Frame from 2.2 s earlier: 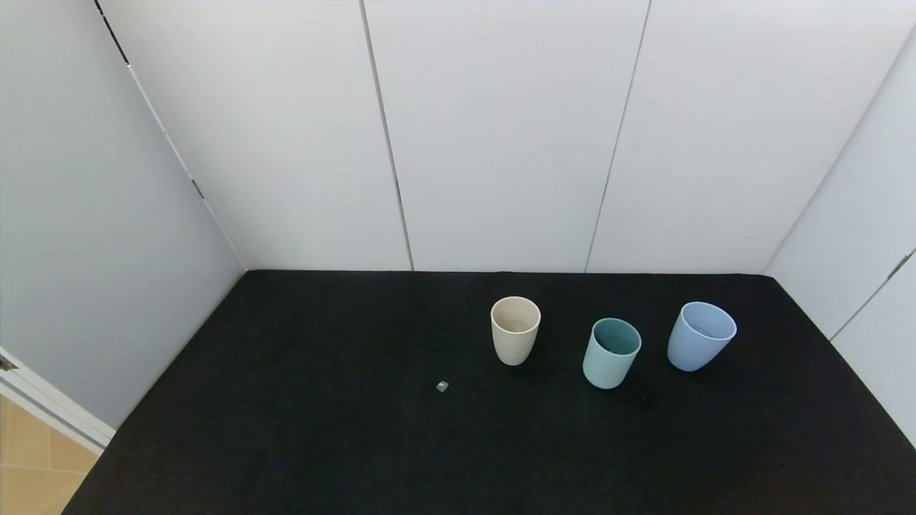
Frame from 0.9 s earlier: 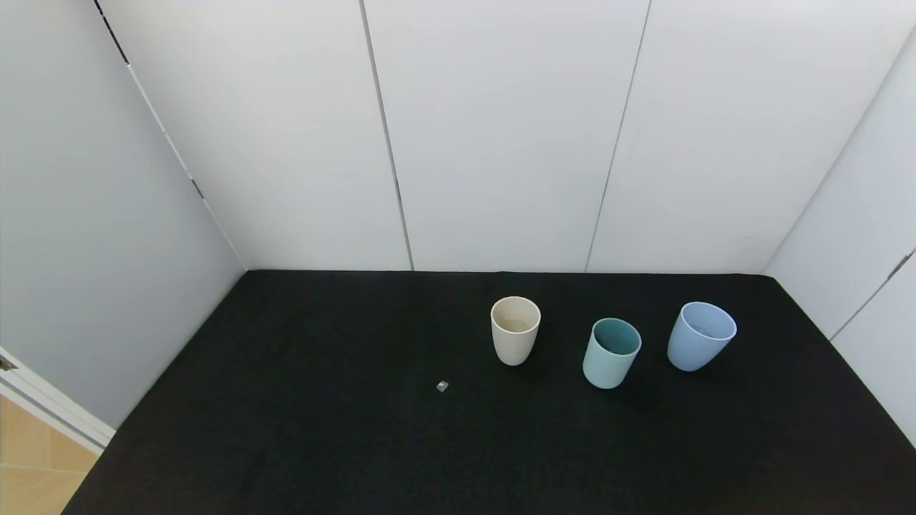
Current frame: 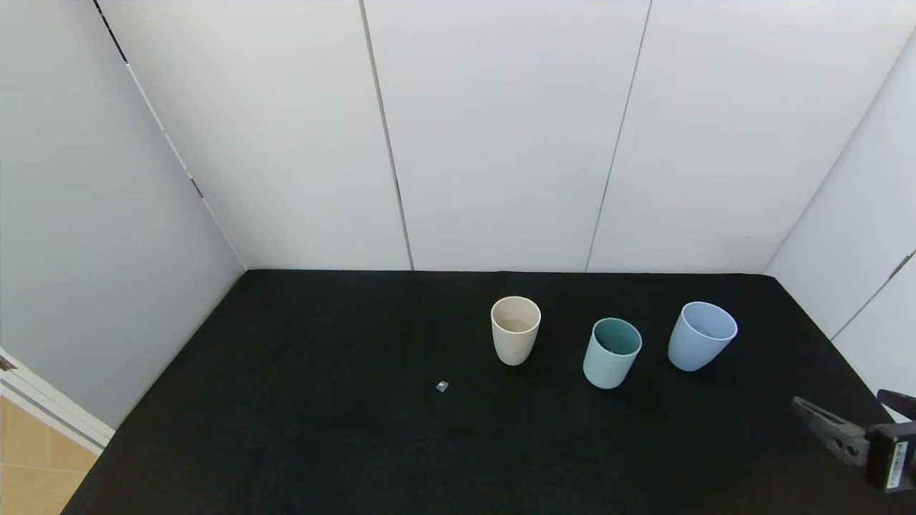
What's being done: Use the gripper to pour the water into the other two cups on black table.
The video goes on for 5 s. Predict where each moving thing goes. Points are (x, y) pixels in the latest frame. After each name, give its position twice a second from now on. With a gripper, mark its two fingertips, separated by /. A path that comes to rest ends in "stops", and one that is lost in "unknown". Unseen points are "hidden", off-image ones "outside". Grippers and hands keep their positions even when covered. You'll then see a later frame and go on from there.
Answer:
light blue cup: (701, 336) (701, 336) (701, 336) (701, 336) (701, 336) (702, 336) (703, 336) (705, 336) (709, 332) (713, 327) (725, 310)
robot's right gripper: (801, 404)/(884, 396) (762, 397)/(837, 391) (720, 388)/(786, 380) (685, 380)/(744, 372) (678, 363)/(735, 357) (673, 350)/(729, 346) (674, 342)/(729, 338) (679, 339)/(722, 336) (682, 338)/(723, 335) (689, 330)/(731, 327) (697, 316)/(741, 313)

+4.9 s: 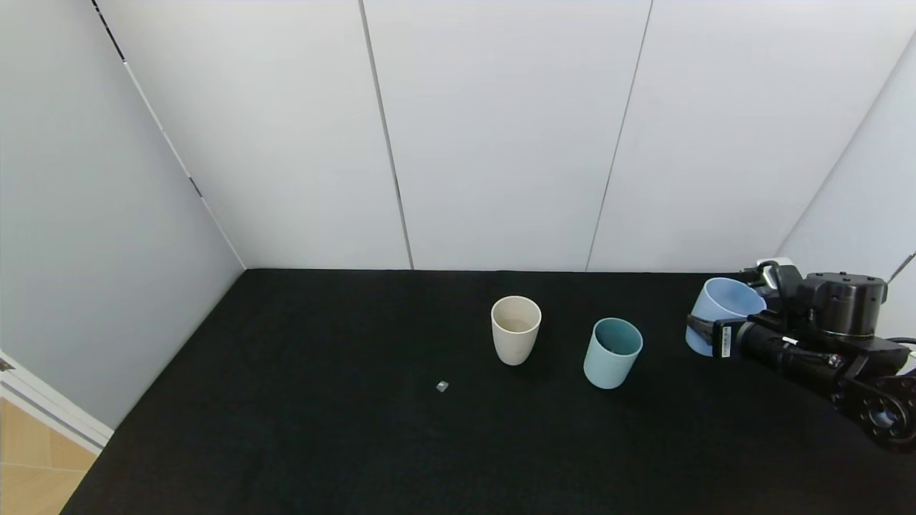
light blue cup: (723, 316) (739, 273) (734, 248) (710, 260) (695, 272) (687, 278) (682, 281) (680, 284) stops
robot's right gripper: (696, 319)/(739, 316) (709, 278)/(755, 273) (702, 256)/(750, 242) (679, 272)/(725, 253) (670, 289)/(711, 265) (669, 295)/(706, 265) (668, 301)/(702, 268) (669, 304)/(701, 269) (671, 310)/(699, 272) stops

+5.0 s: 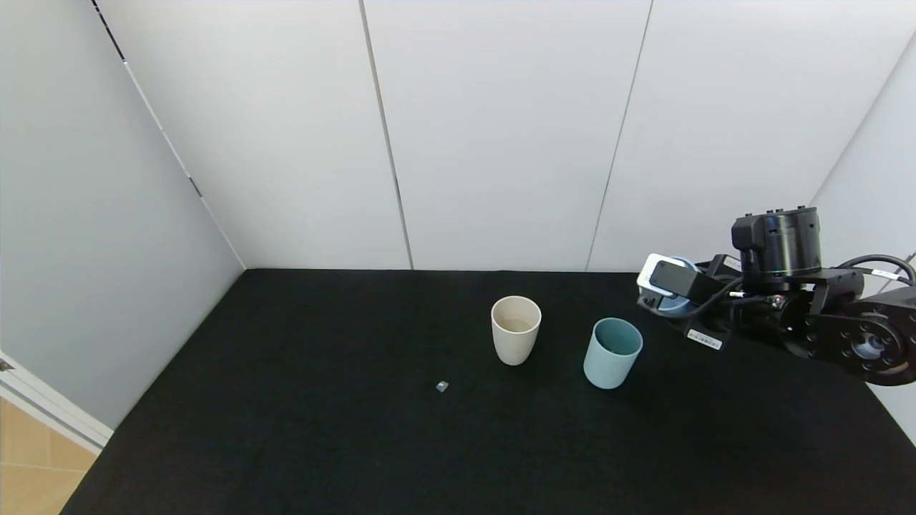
light blue cup: (677, 288) (676, 289) (673, 290) (670, 291) (667, 292) (667, 292) (666, 292) (664, 292) (664, 293) (662, 290) (658, 284)

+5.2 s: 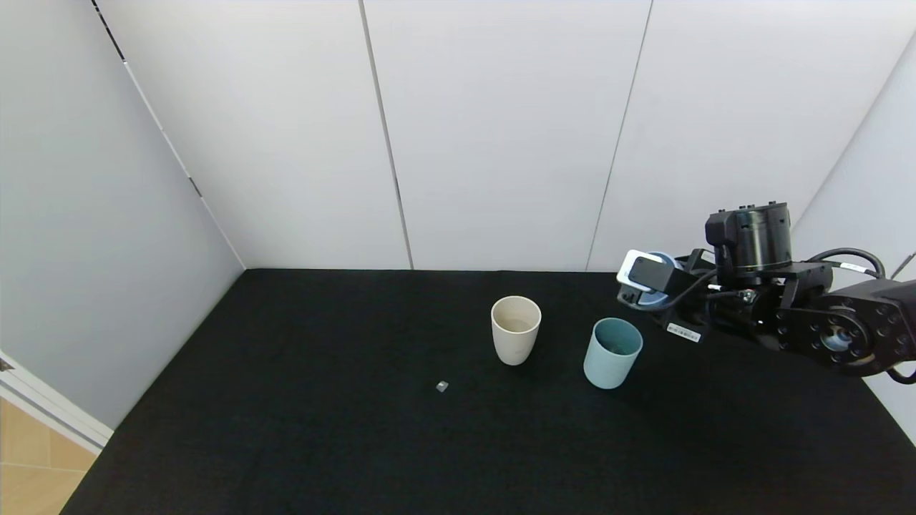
light blue cup: (657, 282) (640, 259) (604, 245) (578, 248) (555, 254) (547, 266) (552, 270) (552, 266) (551, 261) stops
robot's right gripper: (655, 308)/(675, 266) (638, 284)/(661, 242) (600, 269)/(623, 226) (568, 278)/(587, 235) (560, 279)/(574, 235) (555, 290)/(565, 246) (564, 292)/(571, 248) (566, 287)/(571, 244) (566, 280)/(569, 236) (563, 277)/(563, 233) (564, 273)/(562, 230)

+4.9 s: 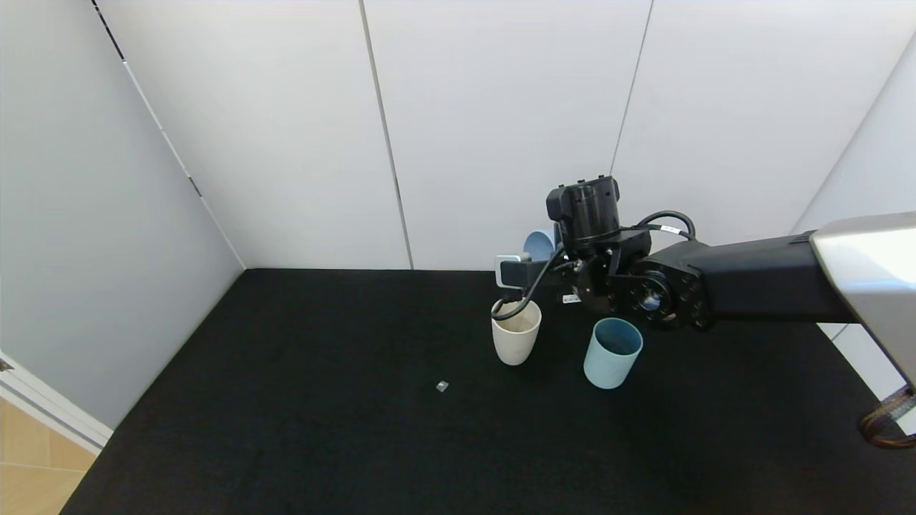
light blue cup: (547, 256) (545, 256) (544, 257) (545, 257) (544, 253) (550, 242) (617, 235) (723, 254) (753, 291) (731, 337) (711, 373)
robot's right gripper: (563, 273)/(562, 230) (563, 273)/(560, 230) (562, 273)/(558, 230) (562, 274)/(558, 231) (556, 274)/(558, 231) (550, 264)/(568, 222) (601, 252)/(637, 216) (703, 268)/(749, 244) (725, 302)/(772, 286) (698, 349)/(741, 337) (684, 381)/(724, 369)

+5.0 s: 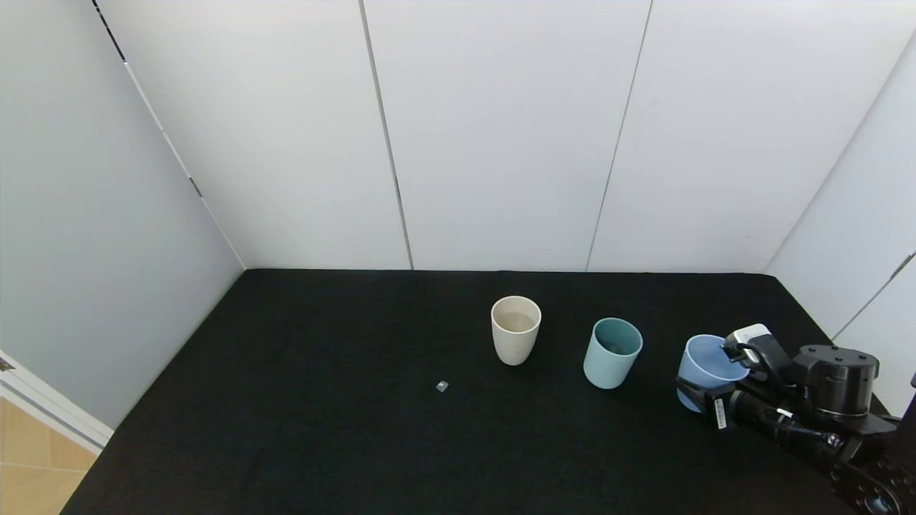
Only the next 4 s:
robot's right gripper: (684, 381)/(724, 369) (678, 384)/(726, 370) (685, 368)/(739, 353) (711, 343)/(775, 328) (778, 366)/(858, 357) (908, 447)/outside outside outside outside

